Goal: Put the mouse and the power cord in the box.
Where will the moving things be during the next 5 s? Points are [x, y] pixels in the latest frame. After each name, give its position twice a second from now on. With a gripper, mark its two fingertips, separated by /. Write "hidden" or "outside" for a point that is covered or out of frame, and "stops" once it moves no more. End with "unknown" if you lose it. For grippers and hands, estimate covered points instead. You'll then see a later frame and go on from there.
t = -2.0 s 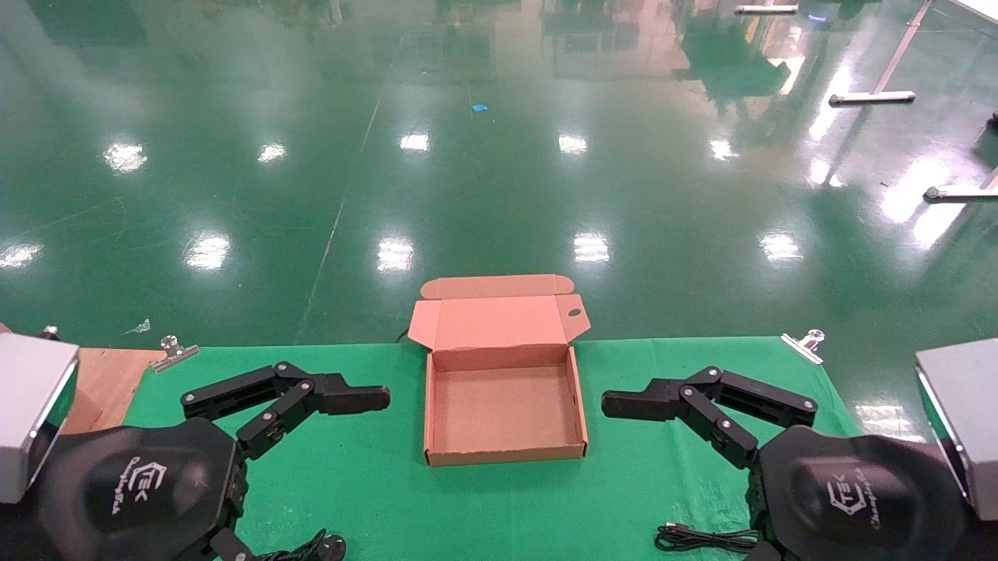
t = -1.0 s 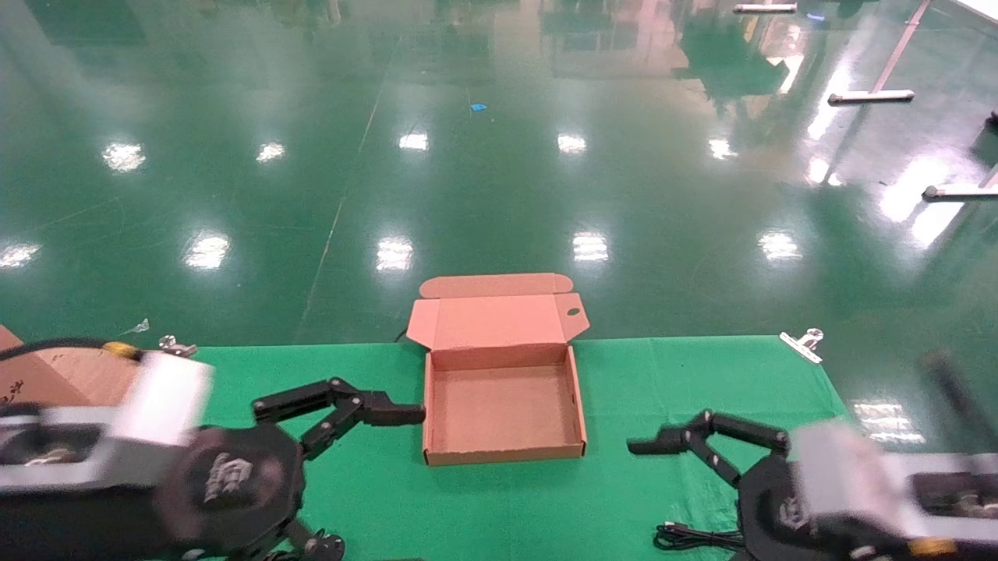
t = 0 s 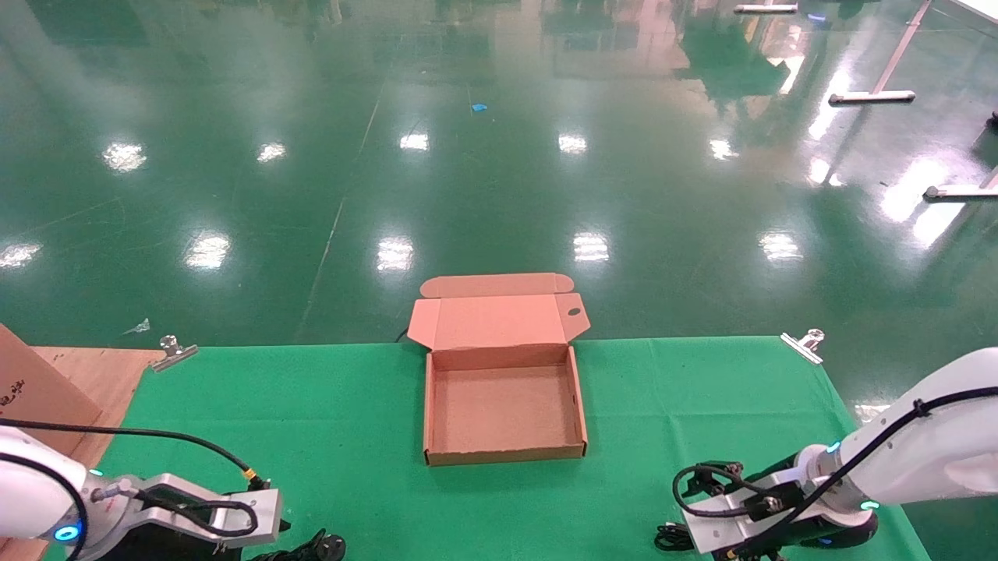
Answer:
black wired mouse: [730, 549] [730, 549] [730, 549] [730, 549] [731, 555] [733, 457] [668, 398] [603, 340] [607, 343] [596, 346] [577, 363]
black bundled power cord: [292, 555] [292, 555] [292, 553] [292, 552] [295, 549] [309, 461] [385, 402] [461, 343] [505, 396] [511, 400] [518, 424]
robot's left gripper: outside/[297, 532] outside/[290, 531] outside/[286, 516] outside/[287, 539] outside/[293, 550] [332, 465]/[334, 456] [425, 304]/[426, 296] [473, 301]/[474, 293] [508, 376]/[510, 370] [510, 385]/[514, 376] [486, 371]/[491, 345]
robot's right gripper: outside/[697, 511] outside/[698, 513] outside/[701, 520] outside/[704, 537] [713, 548]/[707, 536] [680, 425]/[679, 420] [611, 299]/[610, 295] [587, 289]/[586, 284] [605, 306]/[604, 301] [609, 320]/[608, 316] [567, 310]/[566, 306]

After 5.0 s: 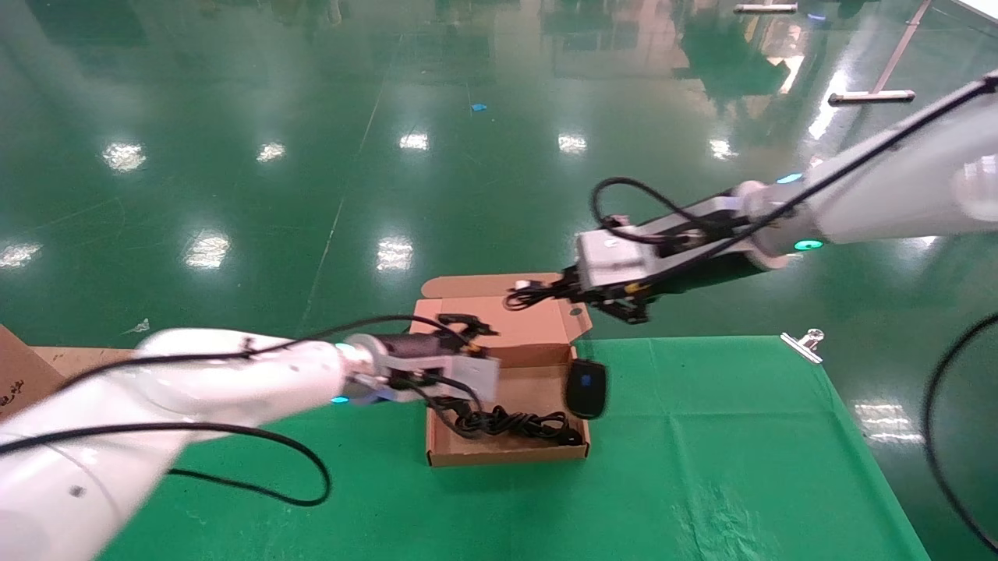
black wired mouse: [577, 363] [559, 371] [542, 379] [533, 386] stops
robot's left gripper: [486, 371]/[491, 345] [433, 353]/[430, 299] [416, 348]/[409, 283] [424, 353]/[415, 285] [435, 362]/[417, 287] [428, 385]/[407, 300] [406, 447]/[392, 340] [378, 554]/[380, 410] [376, 559]/[379, 414] [378, 552]/[380, 409] [378, 549]/[380, 408]
robot's right gripper: [567, 310]/[566, 306] [521, 328]/[520, 324] [506, 337]/[505, 330] [507, 351]/[504, 328] [505, 385]/[511, 332] [523, 415]/[540, 340] [565, 474]/[580, 376] outside/[620, 450] outside/[622, 455] outside/[620, 449] outside/[620, 448]

